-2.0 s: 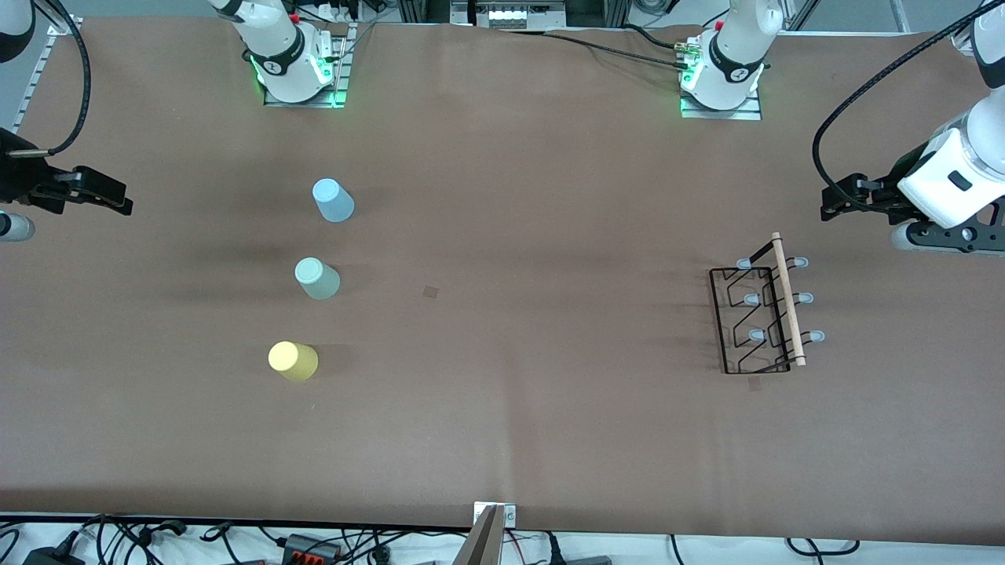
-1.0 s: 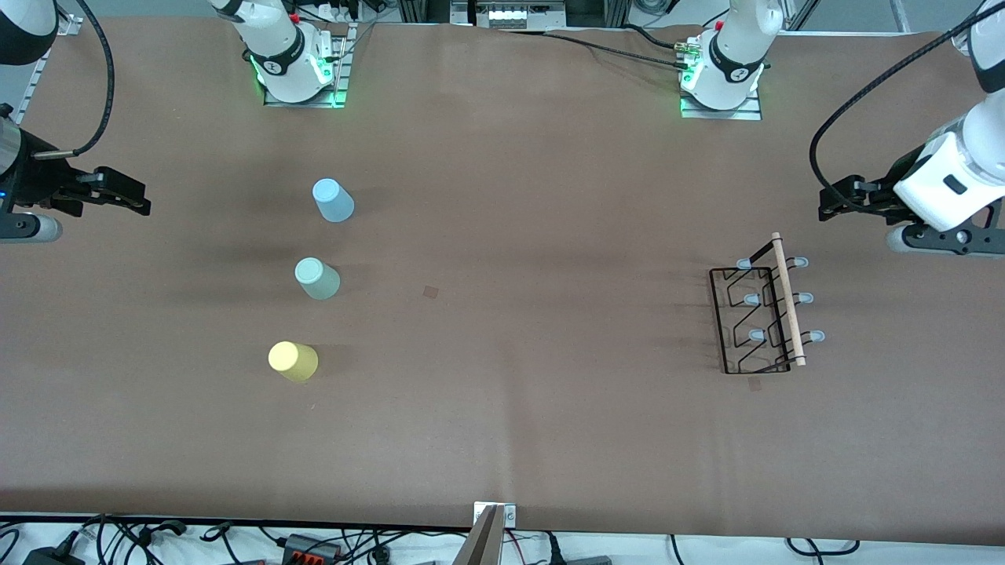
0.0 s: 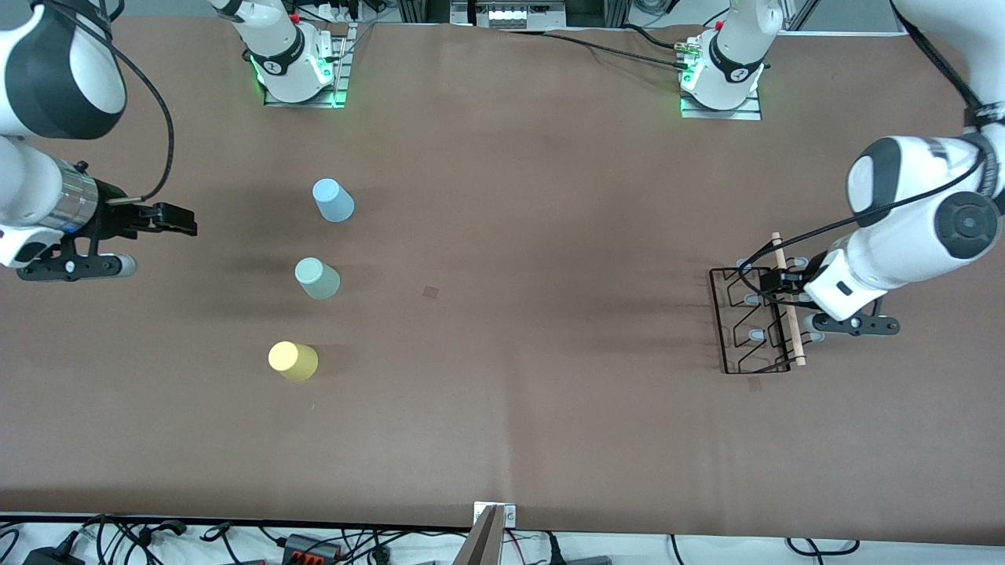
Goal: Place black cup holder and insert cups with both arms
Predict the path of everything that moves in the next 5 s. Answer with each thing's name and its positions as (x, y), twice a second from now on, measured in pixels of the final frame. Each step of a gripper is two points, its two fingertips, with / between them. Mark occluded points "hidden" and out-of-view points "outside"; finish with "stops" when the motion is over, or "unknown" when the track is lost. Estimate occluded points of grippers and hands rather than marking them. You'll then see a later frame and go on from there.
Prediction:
black wire cup holder with wooden handle: (763, 311) (763, 311) (747, 306) (719, 297) (691, 289) (625, 277) (534, 262) (515, 264) stops
robot's left gripper: (764, 292)/(811, 295) (766, 302)/(796, 303) (780, 302)/(788, 302) (783, 305)/(790, 305) (745, 286)/(754, 288) (611, 250)/(620, 251) (522, 242)/(529, 242) (509, 252)/(517, 252) (499, 254)/(530, 254) (562, 225)/(618, 226) (703, 249)/(764, 255)
robot's right gripper: (138, 233)/(192, 230) (168, 251)/(218, 247) (234, 275)/(280, 275) (267, 278)/(310, 278) (284, 276)/(325, 276) (284, 275)/(325, 275) (284, 270)/(324, 272) (286, 280)/(326, 281) (294, 283)/(335, 283) (297, 275)/(337, 276) (299, 271)/(338, 271)

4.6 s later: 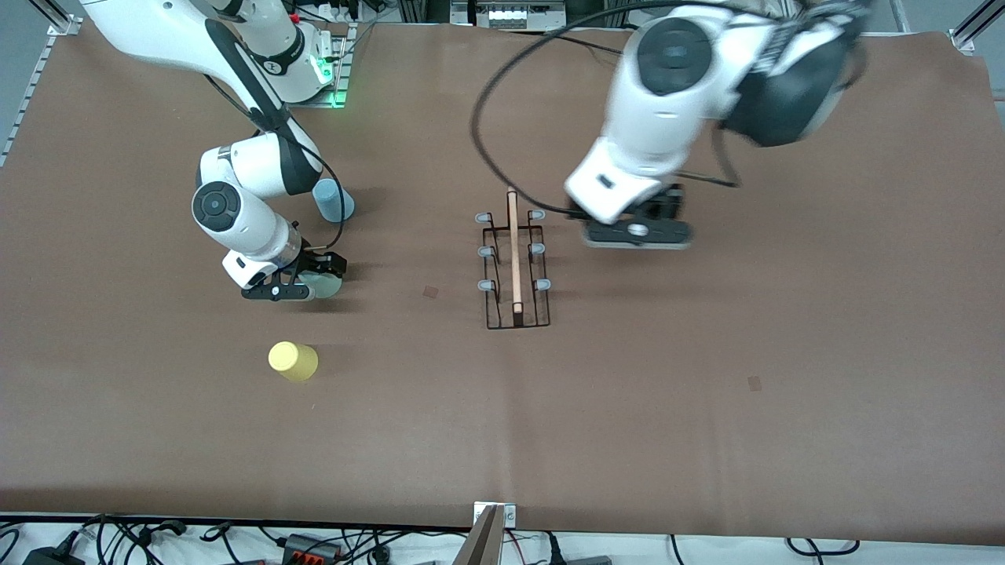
pale green cup: (319, 278) (316, 281) (313, 285) (352, 258) (434, 222) (479, 212) (479, 219) (479, 226) stops
robot's left gripper: (591, 225)/(649, 226) (730, 255)/(792, 264) (822, 254)/(885, 266) (816, 212)/(873, 224) (832, 238)/(889, 244) (864, 218)/(925, 222) (874, 220)/(937, 223) (870, 220)/(932, 222) (866, 210)/(929, 213) stops
robot's right gripper: (298, 274)/(338, 274) (300, 271)/(337, 272) (299, 276)/(328, 276) (336, 244)/(369, 247) (423, 199)/(455, 208) (465, 195)/(495, 203) (466, 205)/(496, 212) (466, 211)/(495, 219) (459, 214)/(500, 225) (428, 219)/(472, 231) (368, 226)/(416, 237)

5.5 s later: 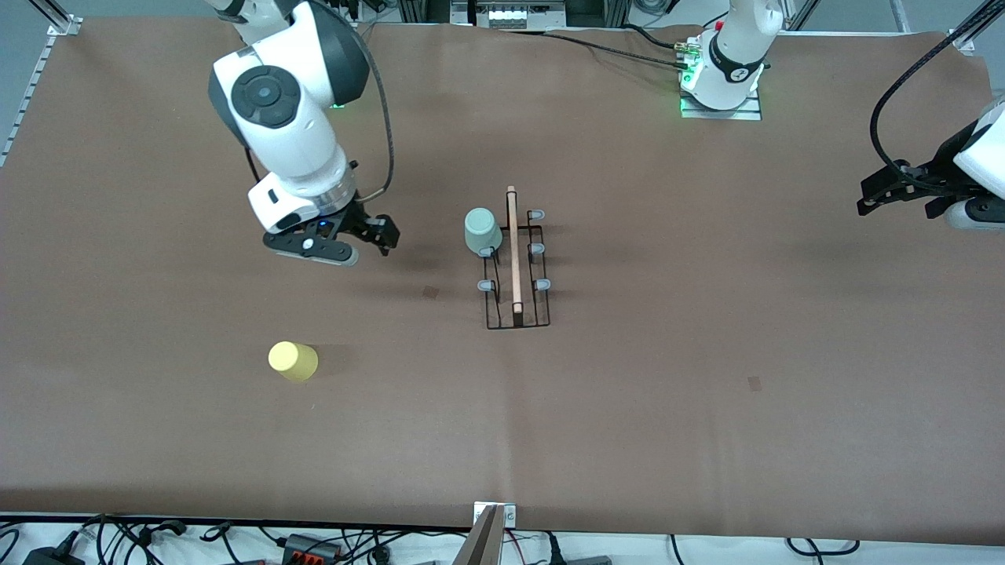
robot's right gripper: (335, 242)/(384, 251) (326, 251)/(375, 257) (330, 253)/(379, 257) (324, 256)/(373, 261) (264, 279)/(314, 280) (201, 288)/(252, 289) (193, 278)/(240, 280) (197, 277)/(244, 278) (189, 278)/(236, 280) (155, 284)/(202, 289) (143, 324)/(188, 330)

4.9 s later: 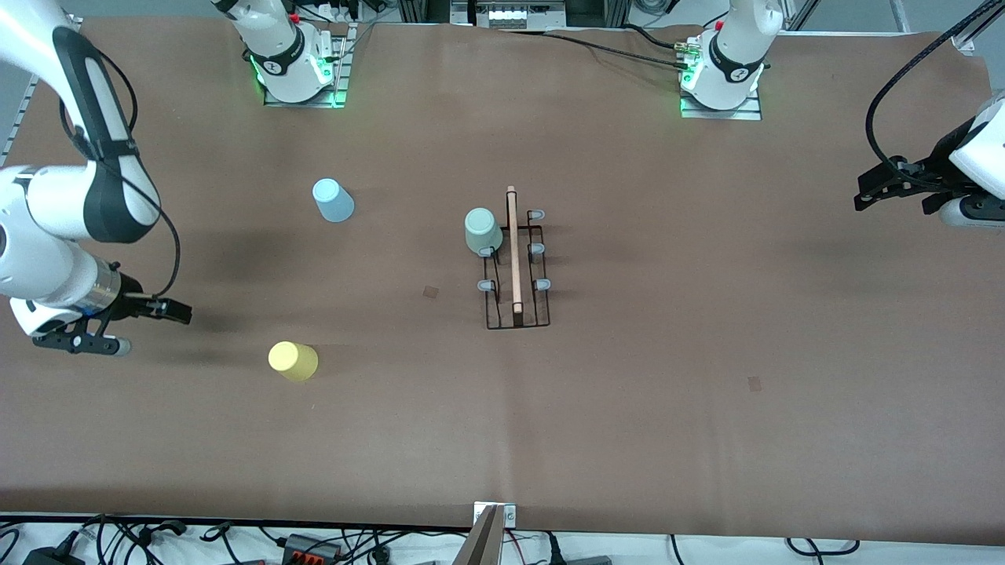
yellow cup: (292, 361) (292, 361) (292, 361) (292, 361) (291, 363) (290, 366) (336, 341) (412, 299) (466, 281) (486, 280) (493, 287)
robot's left gripper: (859, 205)/(922, 208) (859, 205)/(922, 208) (859, 205)/(923, 208) (856, 205)/(920, 208) (856, 205)/(919, 208) (856, 205)/(919, 208) (856, 204)/(920, 208) (856, 203)/(919, 207) (850, 201)/(913, 206) (839, 200)/(903, 206) (841, 199)/(905, 205)
robot's right gripper: (140, 314)/(186, 320) (182, 346)/(225, 350) (243, 369)/(286, 367) (254, 369)/(297, 365) (268, 363)/(309, 359) (274, 366)/(303, 362) (278, 342)/(313, 339) (389, 289)/(425, 290) (450, 271)/(485, 272) (467, 276)/(501, 275) (466, 278)/(509, 277)

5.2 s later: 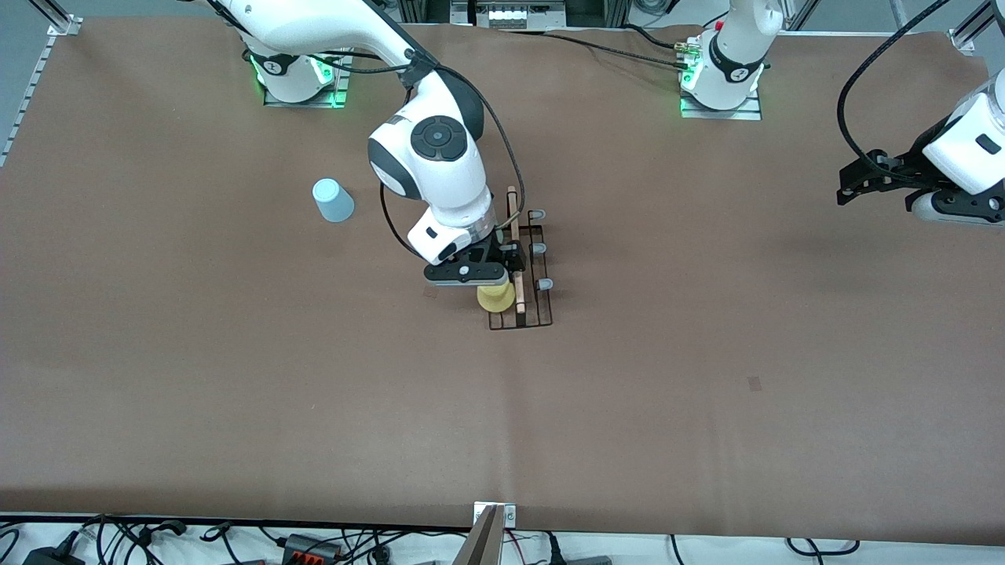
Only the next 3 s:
robot's right gripper: (463, 280)/(510, 279) (359, 294)/(412, 298) (148, 254)/(212, 260) (57, 199)/(118, 211) (61, 205)/(124, 211) stops

